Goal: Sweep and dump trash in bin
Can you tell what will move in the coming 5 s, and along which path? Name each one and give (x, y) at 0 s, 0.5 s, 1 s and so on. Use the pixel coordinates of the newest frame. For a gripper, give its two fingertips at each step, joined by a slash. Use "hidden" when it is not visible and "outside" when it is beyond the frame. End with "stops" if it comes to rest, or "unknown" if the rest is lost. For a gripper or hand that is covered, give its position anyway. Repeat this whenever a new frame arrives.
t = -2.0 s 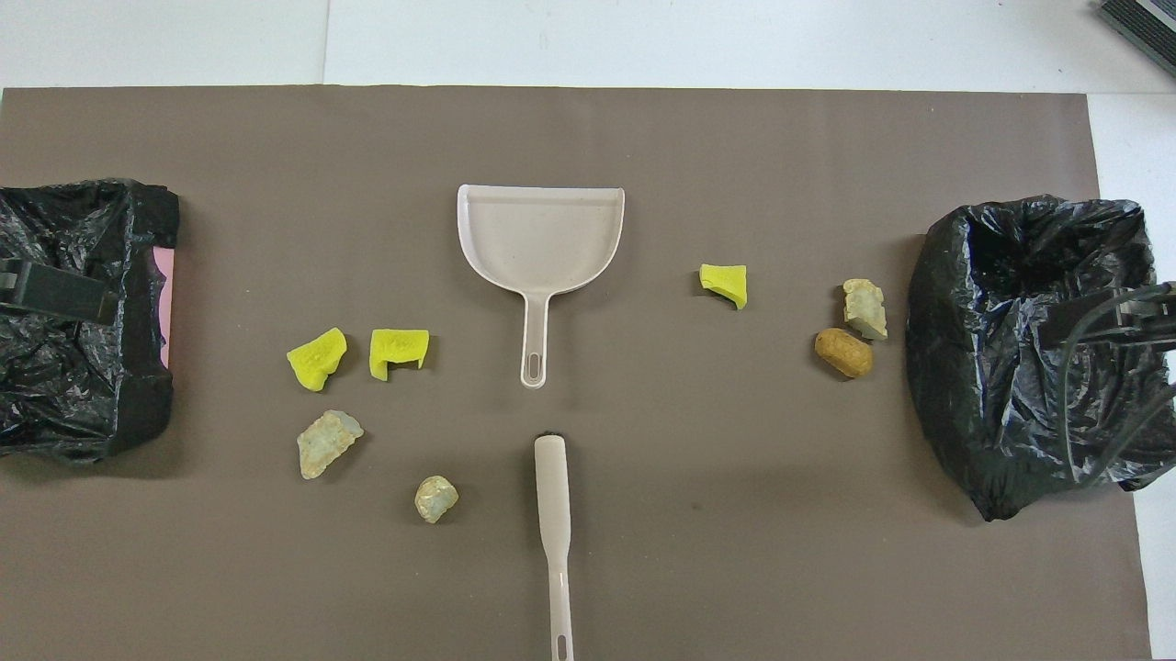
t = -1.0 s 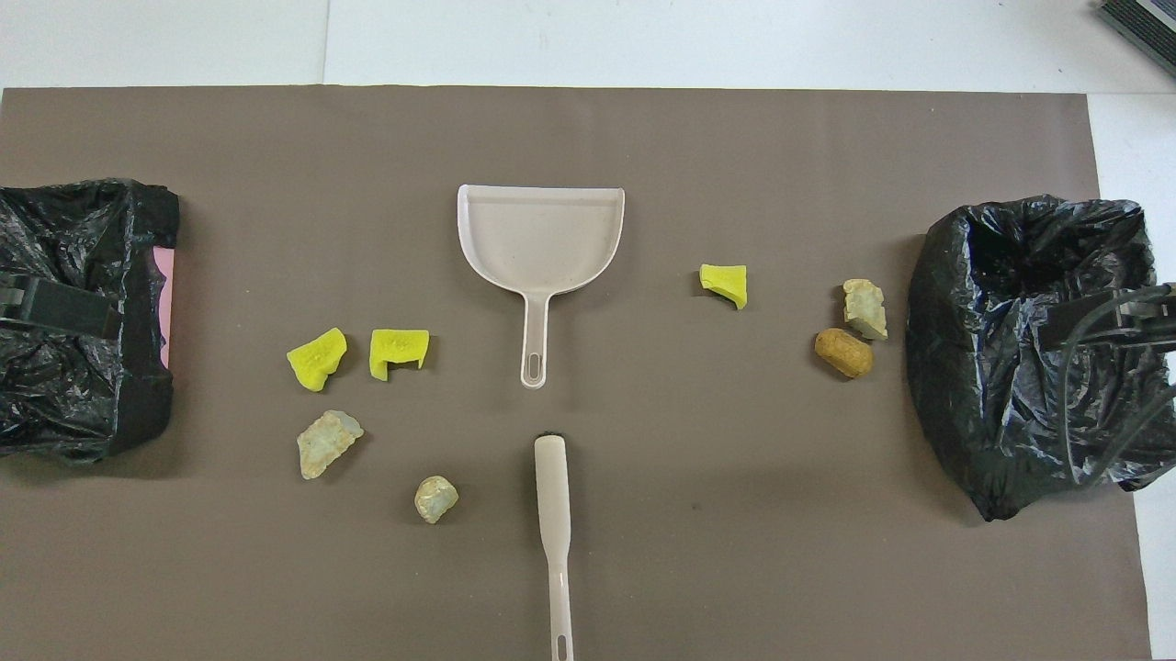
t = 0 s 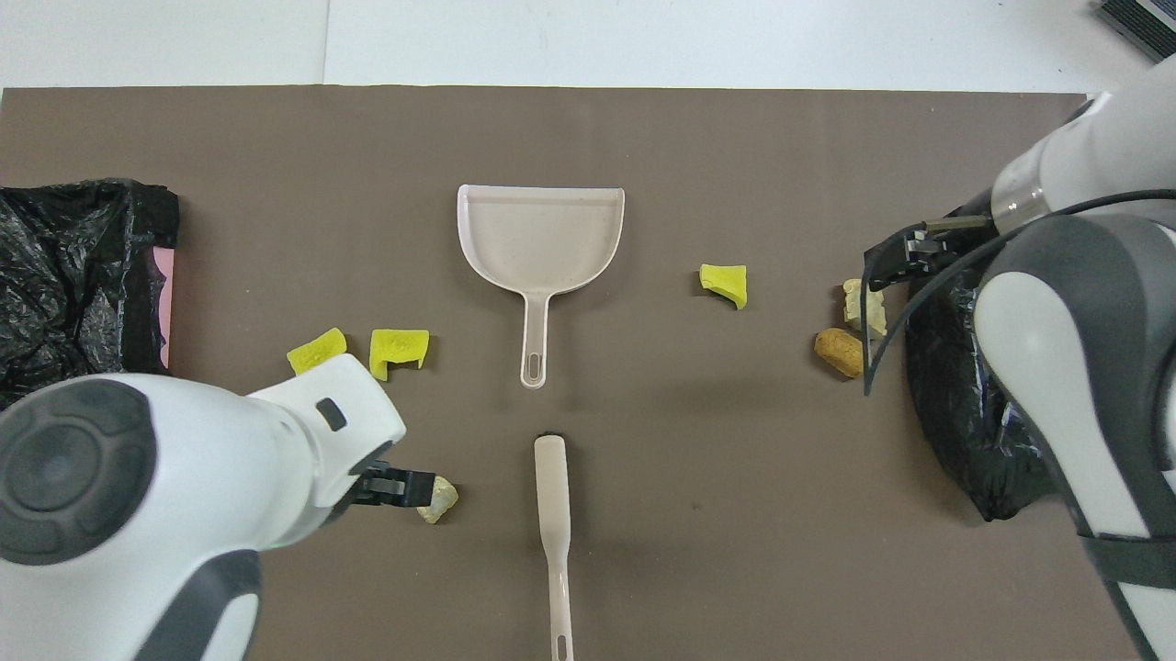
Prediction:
beige dustpan: (540, 257) (540, 257) (540, 257) (540, 257) (540, 257) (540, 257) (540, 257) (547, 254) (561, 237) (601, 236) (627, 316)
beige hand brush: (555, 543) (555, 543) (555, 543) (555, 543) (556, 544) (564, 547) (518, 544) (456, 547) (424, 543) (403, 555) (383, 526)
small pale stone: (435, 498) (435, 498) (435, 498) (435, 498) (435, 498) (435, 498) (435, 498) (435, 498) (435, 498) (435, 496) (420, 471)
robot's left gripper: (411, 482)/(317, 471) (523, 540)/(441, 530) (586, 604)/(512, 591) (591, 614)/(521, 602) (579, 608)/(541, 601) (568, 605)/(548, 602) (510, 605)/(490, 599) (432, 597)/(414, 585) (371, 589)/(358, 572) (342, 605)/(334, 587) (328, 576)/(318, 558)
robot's right gripper: (961, 275)/(874, 278) (826, 244)/(746, 240) (661, 255)/(588, 244) (596, 273)/(526, 264) (574, 312)/(507, 309) (567, 326)/(517, 326) (568, 331)/(520, 332) (561, 329)/(539, 329) (595, 316)/(571, 318) (682, 306)/(661, 319) (732, 338)/(722, 360)

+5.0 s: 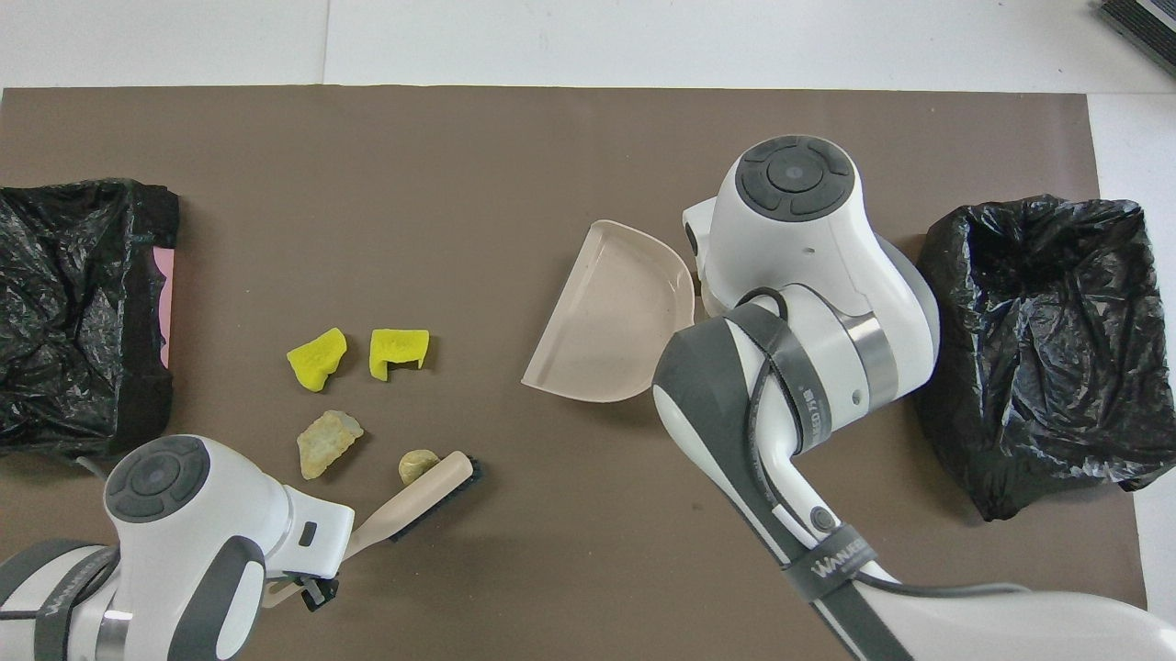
beige dustpan: (628, 319) (634, 373) (636, 403) (628, 413) (627, 417) (623, 417) (608, 419) (597, 420) stops
beige hand brush: (382, 525) (363, 453) (315, 378) (249, 369) (232, 387) (305, 410) (401, 423) (478, 444) (496, 465) (386, 478) (276, 492)
yellow sponge piece: (316, 358) (316, 358) (316, 358) (316, 358) (321, 359) (359, 358) (448, 370) (527, 398) (568, 416) stops
notched yellow sponge piece: (399, 351) (399, 350) (398, 339) (395, 338) (396, 338) (417, 331) (476, 320) (513, 328) (519, 344) (491, 347) (491, 347)
small pale stone: (419, 470) (393, 401) (383, 388) (380, 384) (380, 384) (396, 384) (463, 407) (525, 444) (557, 462) (546, 450) (546, 450)
robot's left gripper: (327, 573)/(318, 555) (314, 498)/(303, 481) (270, 427)/(256, 412) (214, 423)/(193, 416) (206, 446)/(184, 442) (294, 464)/(273, 460) (395, 472)/(374, 468) (484, 507)/(464, 503) (505, 521)/(484, 519) (389, 537)/(365, 538) (283, 547)/(259, 552)
robot's right gripper: (733, 340)/(724, 362) (741, 364)/(739, 388) (738, 374)/(741, 398) (722, 387)/(724, 411) (723, 389)/(725, 412) (722, 392)/(723, 415) (701, 405)/(700, 428) stops

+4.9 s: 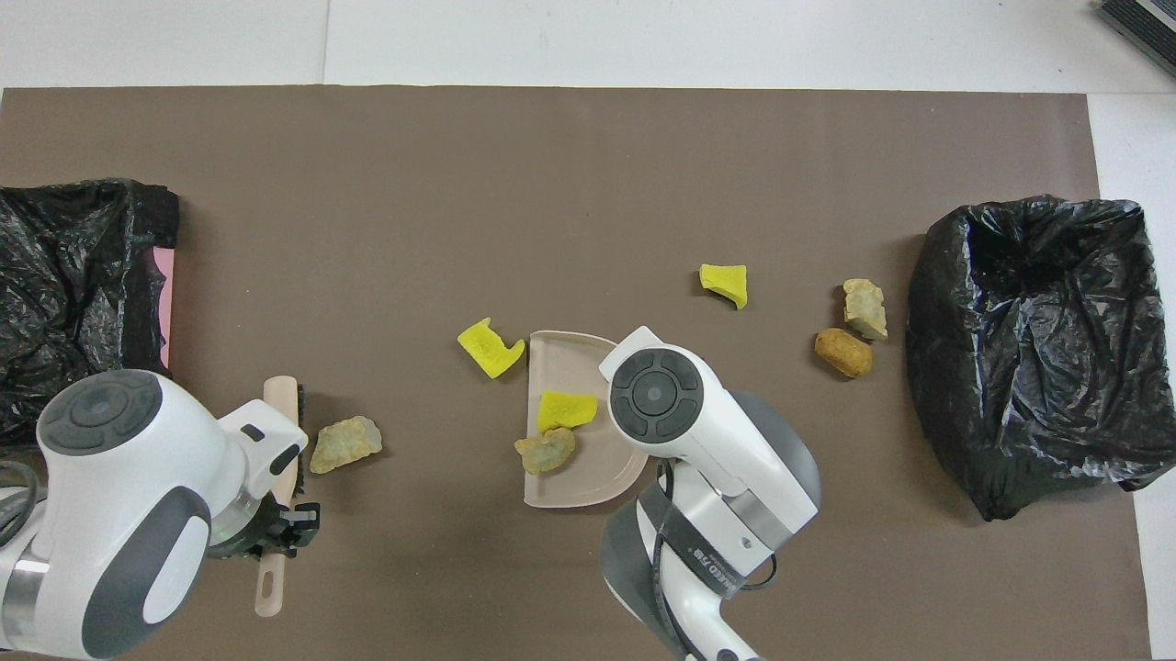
beige dustpan: (597, 420) (597, 420) (597, 420) (601, 413) (602, 411) (603, 409) (609, 407) (615, 404) (606, 409) (588, 421) (579, 428)
beige hand brush: (277, 490) (266, 506) (321, 470) (363, 420) (418, 403) (475, 407) (536, 429) (561, 442) (518, 463) (473, 470) (460, 472)
yellow sponge piece: (568, 409) (568, 409) (568, 409) (571, 402) (571, 400) (578, 401) (603, 408) (622, 413) (616, 417) (595, 422) (585, 424)
notched yellow sponge piece: (491, 347) (491, 347) (491, 347) (491, 347) (491, 347) (520, 356) (577, 367) (598, 367) (583, 371) (562, 381) (550, 389)
large pale stone: (346, 442) (347, 442) (370, 427) (412, 400) (450, 401) (470, 402) hidden (520, 428) hidden (503, 434) (500, 439)
small pale stone: (546, 450) (546, 450) (546, 450) (549, 442) (551, 440) (555, 443) hidden hidden (579, 452) (564, 463) (554, 472)
robot's left gripper: (291, 545)/(266, 549) (290, 554)/(267, 564) (353, 516)/(332, 526) (397, 463)/(378, 472) (441, 437)/(422, 443) (489, 457)/(470, 458) (547, 497)/(527, 495) (589, 481)/(568, 482) (536, 514)/(514, 518) (496, 520)/(475, 526) (483, 522)/(463, 528)

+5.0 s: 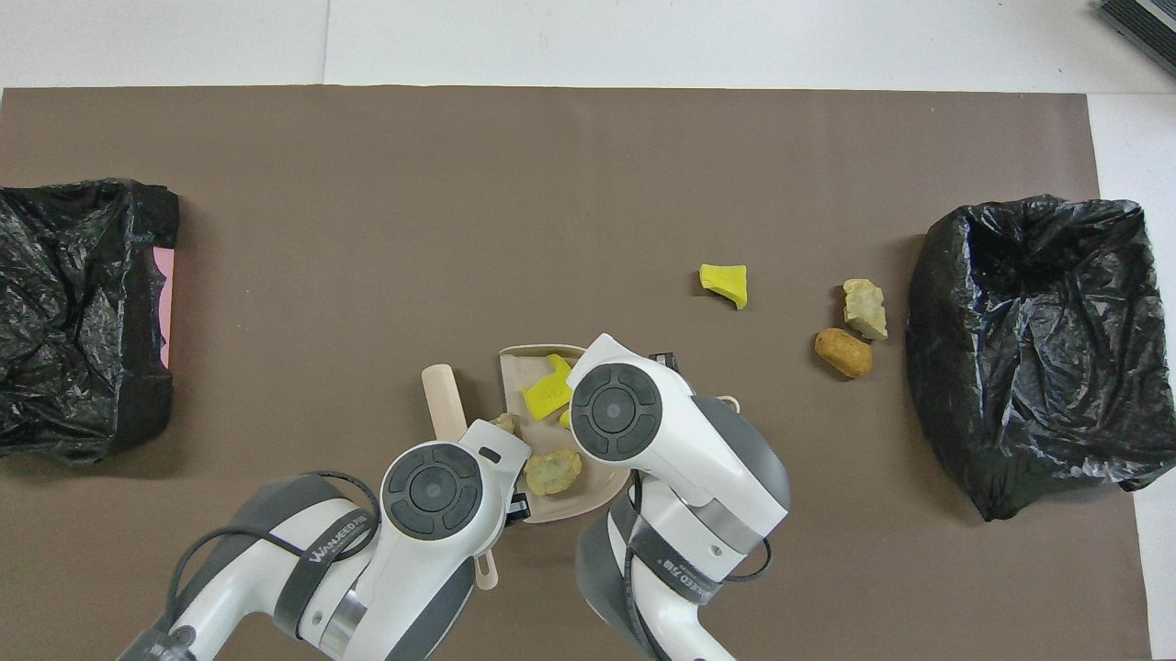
beige dustpan: (579, 428) (580, 427) (596, 410) (631, 377) (722, 332) (892, 306) (1032, 332) (1136, 359) (1144, 361) (1174, 376) (1163, 373)
beige hand brush: (459, 472) (519, 466) (520, 464) (485, 472) (513, 542) (542, 566) stops
yellow sponge piece: (584, 424) hidden (625, 422) (651, 383) (744, 339) (910, 315) (1051, 339) (1161, 358) (1165, 347) hidden (1140, 371)
notched yellow sponge piece: (549, 389) (563, 379) (584, 361) (621, 324) (709, 276) (873, 249) (1012, 274) (1118, 301) (1116, 305) (1150, 329) (1076, 329)
large pale stone: (500, 439) (548, 440) (559, 423) (587, 394) (680, 348) (848, 322) (992, 348) (1106, 374) (1110, 374) (1095, 391) (1058, 397)
small pale stone: (553, 472) (585, 477) (598, 461) (631, 430) (726, 389) (892, 366) (1034, 392) (1149, 416) (1159, 411) (1173, 433) (1117, 426)
robot's left gripper: (485, 521)/(465, 527) (546, 514)/(526, 519) (541, 515)/(520, 520) (504, 521)/(482, 526) (523, 598)/(502, 600) (560, 622)/(539, 626) (561, 628)/(541, 632) (558, 634)/(536, 636) (579, 607)/(512, 606) (490, 454)/(408, 445) (302, 341)/(209, 327)
robot's right gripper: (676, 399)/(679, 421) (677, 398)/(680, 421) (696, 387)/(697, 409) (729, 356)/(730, 379) (833, 308)/(836, 332) (1007, 286)/(1010, 310) (1160, 313)/(1166, 338) outside outside outside outside

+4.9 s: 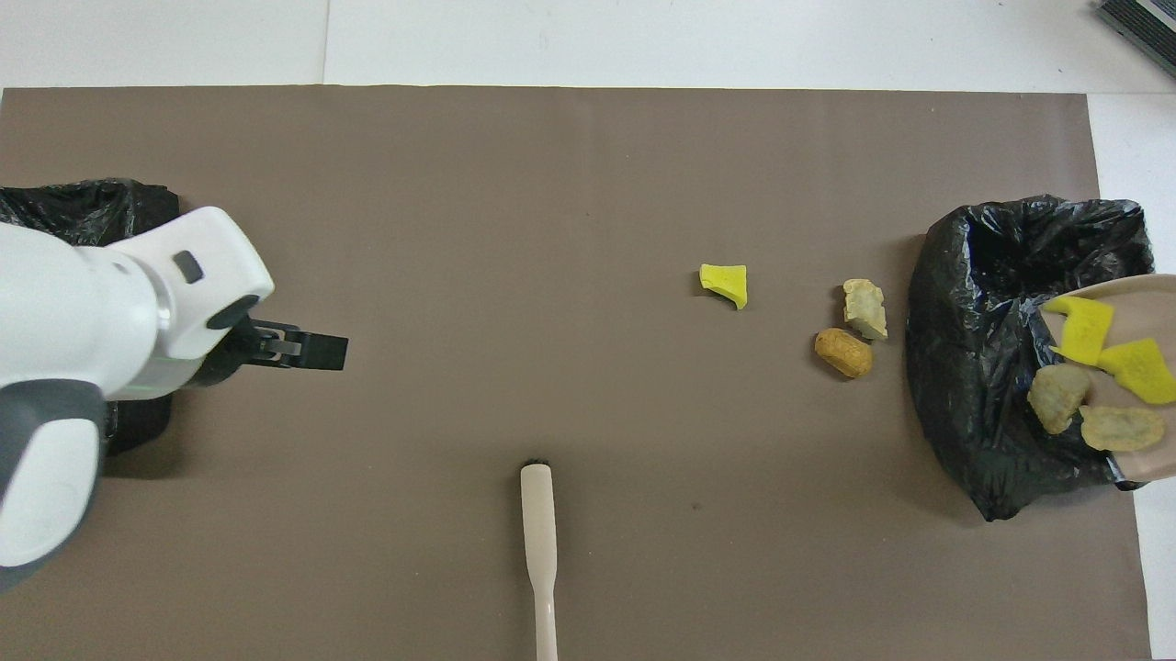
beige dustpan: (1161, 373) (1174, 376) (1169, 373) (1126, 365) (1011, 350) (859, 328) (713, 292) (638, 261) (594, 264) (564, 261) (564, 261)
yellow sponge piece: (1139, 369) (1143, 383) (1087, 395) (1049, 404) (1057, 400) hidden (1057, 400) stops
notched yellow sponge piece: (1079, 327) (1058, 347) (1048, 346) (1042, 345) hidden hidden (1042, 343) stops
large pale stone: (1058, 397) (1051, 397) (1026, 398) (1009, 398) hidden hidden (1012, 398) stops
small pale stone: (1121, 428) (1092, 417) (1093, 416) (1093, 415) hidden hidden (1097, 415) stops
robot's left gripper: (327, 347)/(235, 333) (177, 323)/(68, 302) (144, 292)/(33, 276) (140, 304)/(28, 287) (138, 314)/(26, 298) stops
robot's right gripper: outside outside outside outside outside (981, 301)/(983, 327) (814, 322)/(805, 343) (707, 341)/(688, 353) (610, 348)/(588, 349) (575, 340)/(543, 338) (620, 363)/(548, 366)

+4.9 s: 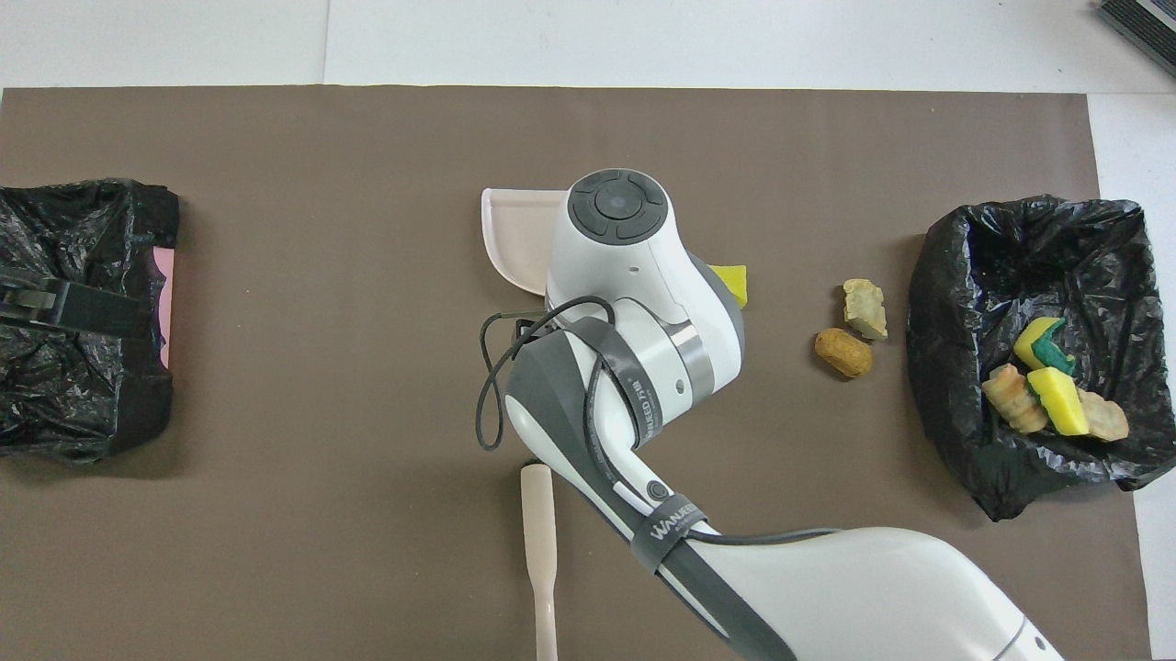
beige dustpan: (564, 261) (564, 261) (564, 261) (564, 261) (564, 261) (564, 261) (565, 258) (565, 255) (551, 249) (551, 276) (556, 302)
beige hand brush: (542, 571) (542, 571) (542, 571) (542, 571) (542, 571) (559, 562) hidden (744, 419) (817, 392) (891, 389) (910, 394)
robot's left gripper: (135, 323)/(23, 307) (221, 310)/(117, 286) (401, 306)/(312, 282) (541, 318)/(463, 304) (583, 331)/(510, 322) (587, 332)/(519, 327) (577, 339)/(538, 336) (568, 336)/(545, 335) (519, 336)/(497, 327) (483, 343)/(467, 325) (467, 345)/(458, 324)
robot's right gripper: (612, 357)/(540, 359) (624, 446)/(548, 451) (581, 556)/(509, 562) (579, 608)/(514, 617) (558, 615)/(529, 618) (559, 620)/(540, 620) (621, 550)/(601, 546) (712, 483)/(692, 479) (819, 428)/(798, 426) (937, 415)/(916, 416) (927, 426)/(907, 427)

